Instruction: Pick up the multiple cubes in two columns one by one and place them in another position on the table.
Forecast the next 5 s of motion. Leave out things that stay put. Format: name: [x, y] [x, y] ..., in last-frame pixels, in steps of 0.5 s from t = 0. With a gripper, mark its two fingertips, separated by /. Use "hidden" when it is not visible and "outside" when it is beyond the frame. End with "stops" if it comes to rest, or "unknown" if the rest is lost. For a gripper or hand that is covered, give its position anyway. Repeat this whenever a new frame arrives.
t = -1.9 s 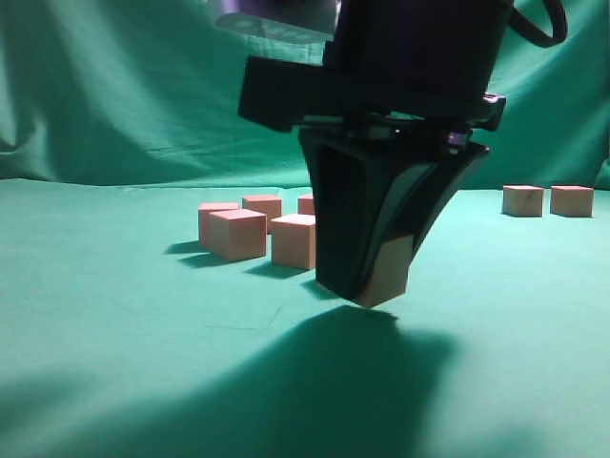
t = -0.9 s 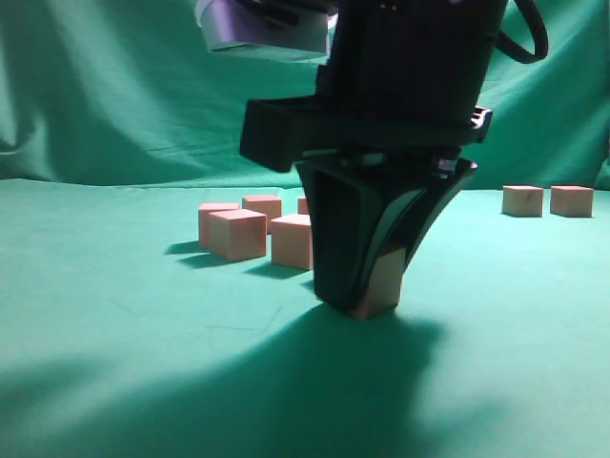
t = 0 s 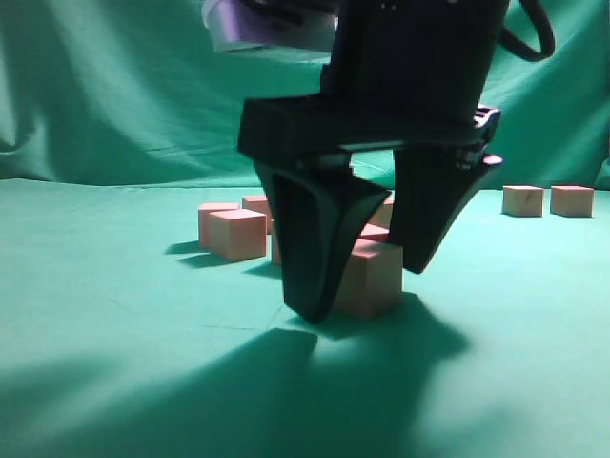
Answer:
black gripper: [308, 318]/[415, 270] [351, 143]/[457, 123] outside [562, 26]/[608, 19] [514, 103]/[582, 91] [491, 170]/[557, 161] [483, 199]/[549, 196] [474, 212]/[542, 209] outside outside outside

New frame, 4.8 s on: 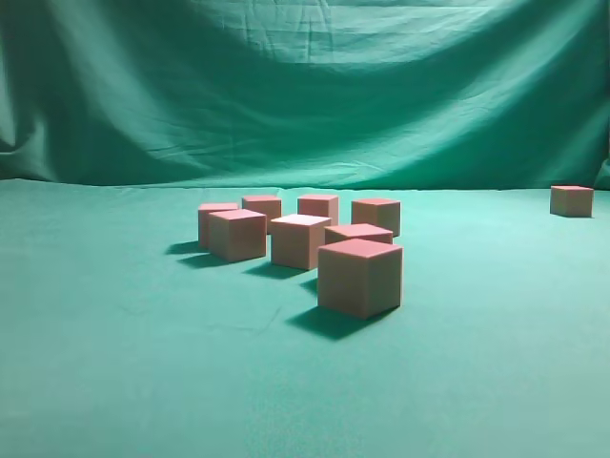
pink cube: hidden hidden hidden [225, 122] [220, 210] [229, 244] [238, 279] [246, 288] stops
black gripper: outside outside outside [177, 165]/[242, 135] [180, 251]/[239, 215] [193, 286]/[245, 248] [206, 322]/[251, 282] [177, 319]/[260, 257] [120, 118]/[239, 106] outside outside

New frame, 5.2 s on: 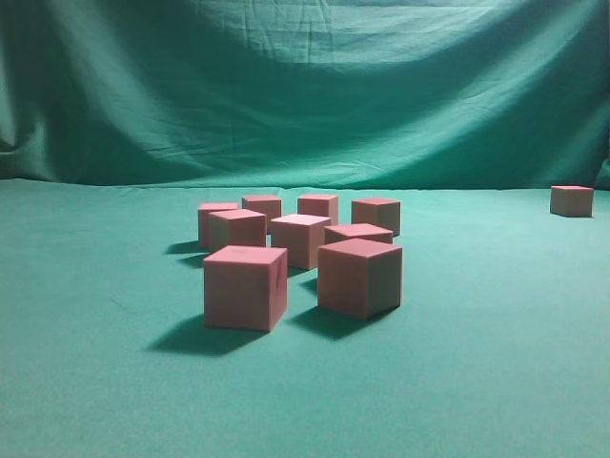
pink cube: [571, 200] [571, 200] [571, 200] [571, 200] [571, 200] [561, 200] [568, 131] hidden hidden hidden [209, 67]
black gripper: outside outside [575, 108]/[608, 103] [538, 160]/[605, 156] [522, 208]/[595, 203] [535, 211]/[576, 206] [544, 142]/[581, 134] outside outside outside [156, 95]/[227, 72]

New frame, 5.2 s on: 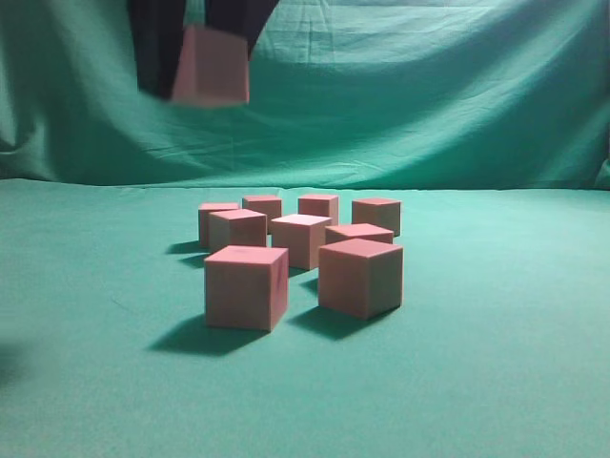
pink cube: [209, 67] [185, 153] [160, 239] [152, 277] stops
black gripper: [156, 95]/[227, 72] [134, 182]/[206, 154] [113, 270]/[186, 236] [103, 308]/[181, 270] [62, 284]/[201, 246] outside outside outside outside outside outside

